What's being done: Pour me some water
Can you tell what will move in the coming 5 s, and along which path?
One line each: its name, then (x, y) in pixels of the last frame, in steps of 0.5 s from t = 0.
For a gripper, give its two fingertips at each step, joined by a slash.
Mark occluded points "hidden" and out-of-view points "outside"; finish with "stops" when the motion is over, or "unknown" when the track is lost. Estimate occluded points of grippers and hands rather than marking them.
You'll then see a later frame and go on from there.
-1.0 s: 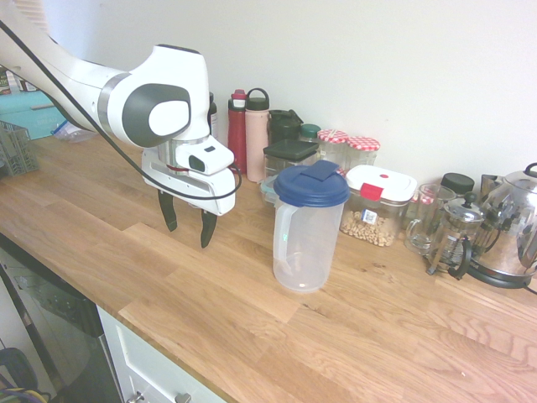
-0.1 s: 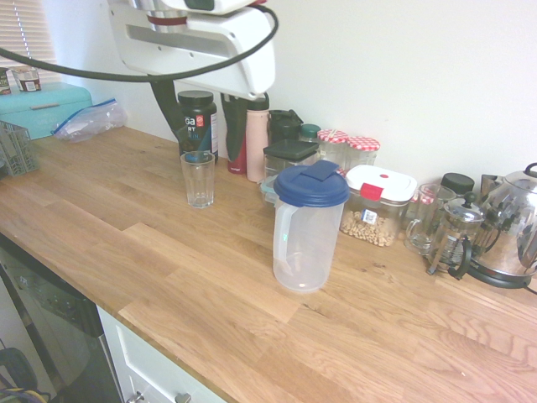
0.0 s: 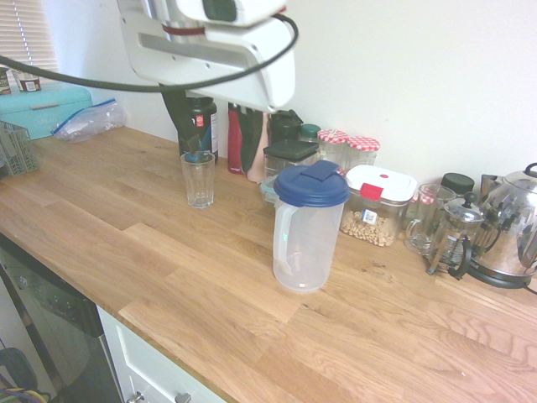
clear pitcher with blue lid: (308, 227) (308, 227) (308, 227) (308, 225) (307, 224) (301, 208) (266, 145) (222, 138) (218, 145) (220, 155) (220, 159)
gripper: (250, 165)/(204, 148) (297, 215)/(251, 202) (317, 232)/(274, 218) (310, 225)/(279, 215) (300, 223)/(286, 218) (296, 206)/(293, 205) (248, 124)/(243, 124) (226, 110)/(223, 111) (224, 103)/(221, 105) (224, 116)/(222, 118) (219, 117)/(217, 118)

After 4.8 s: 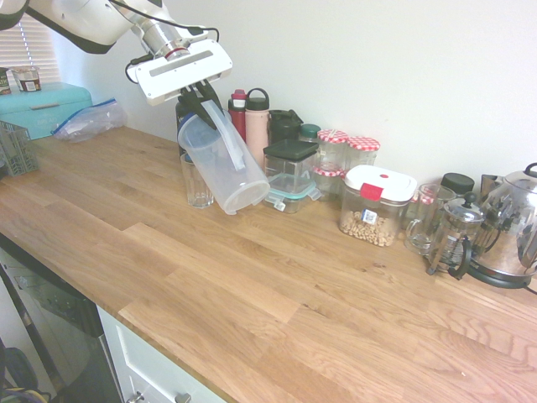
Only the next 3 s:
clear pitcher with blue lid: (222, 159) (218, 159) (213, 147) (209, 138) (243, 162) (277, 187) (306, 208)
gripper: (222, 117)/(220, 118) (217, 116)/(215, 117) (206, 87)/(203, 88) (217, 114)/(213, 114) (232, 173)/(227, 173) (272, 192)/(269, 190) (280, 210)/(278, 208)

